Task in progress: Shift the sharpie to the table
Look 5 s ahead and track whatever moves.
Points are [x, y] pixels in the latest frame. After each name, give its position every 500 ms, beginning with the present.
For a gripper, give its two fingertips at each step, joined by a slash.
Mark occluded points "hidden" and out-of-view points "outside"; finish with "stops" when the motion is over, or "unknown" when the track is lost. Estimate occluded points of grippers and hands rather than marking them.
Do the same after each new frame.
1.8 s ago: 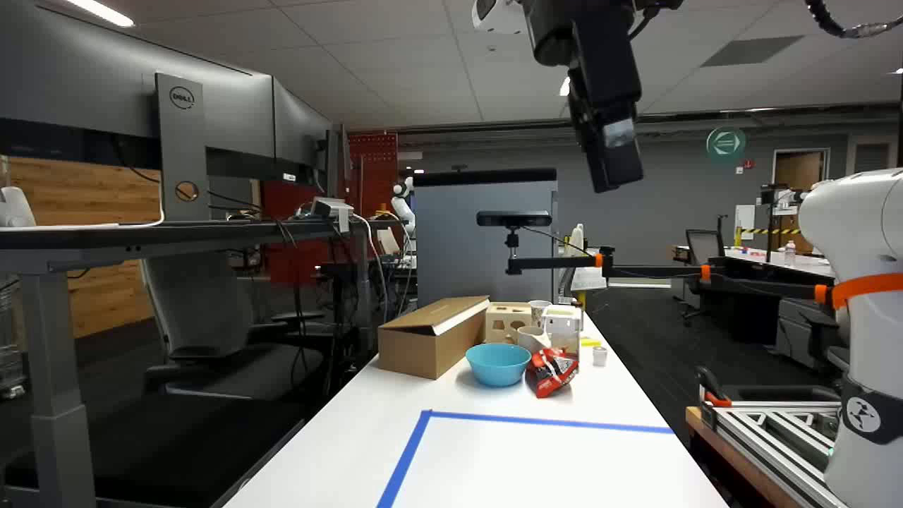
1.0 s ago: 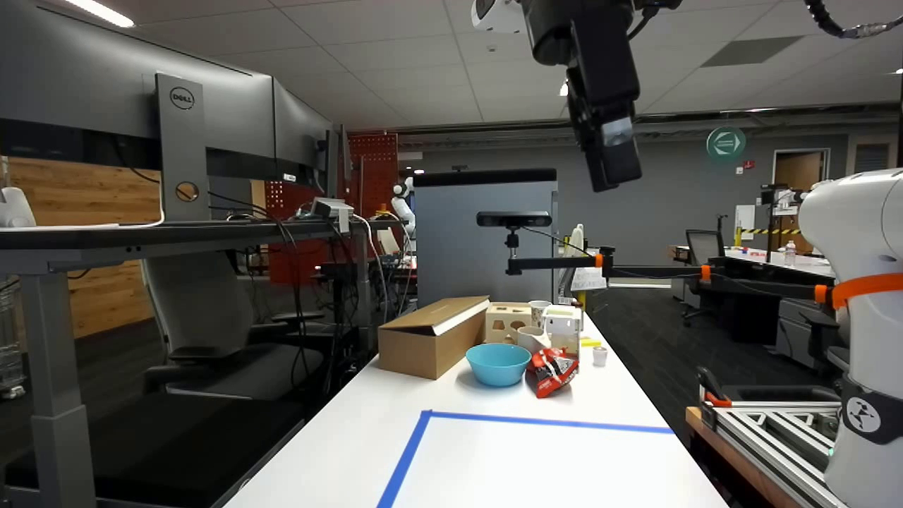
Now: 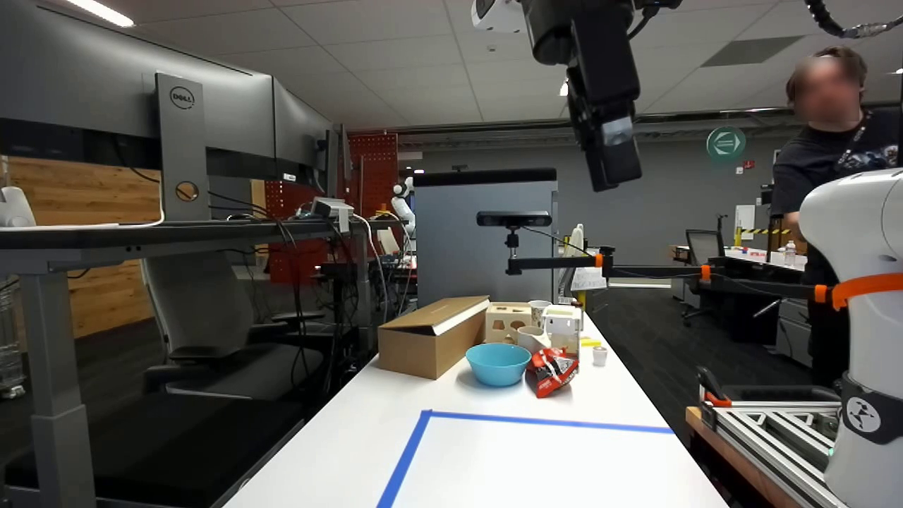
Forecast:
gripper: [604, 190]/[621, 183] [593, 244]/[596, 255] [634, 339]/[618, 376] [684, 369]/[681, 420] [704, 387]/[695, 439] [730, 451]/[694, 502] outside outside outside outside outside

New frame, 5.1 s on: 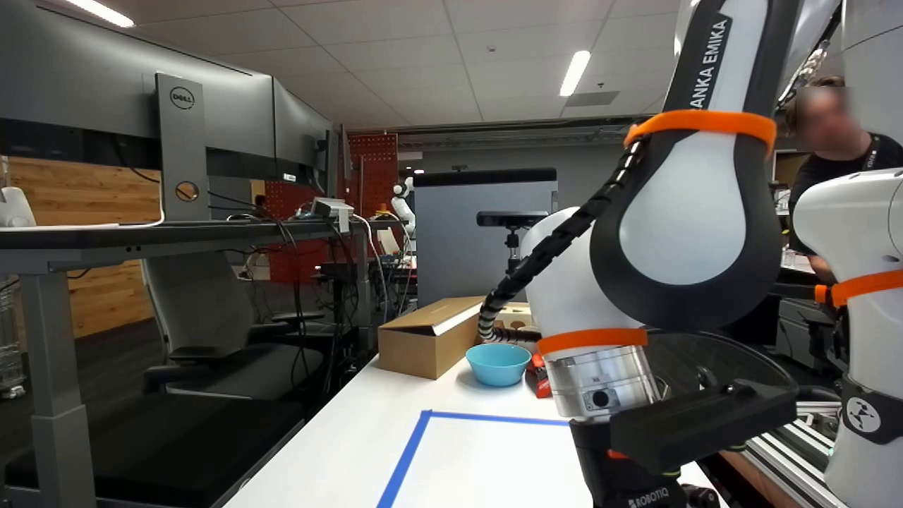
sharpie marker: hidden hidden hidden hidden hidden [520, 473] [528, 505] hidden hidden hidden hidden
gripper: outside outside outside outside [590, 488]/[573, 493] [520, 428]/[506, 429] outside outside outside [519, 501]/outside [536, 396]/[473, 400]

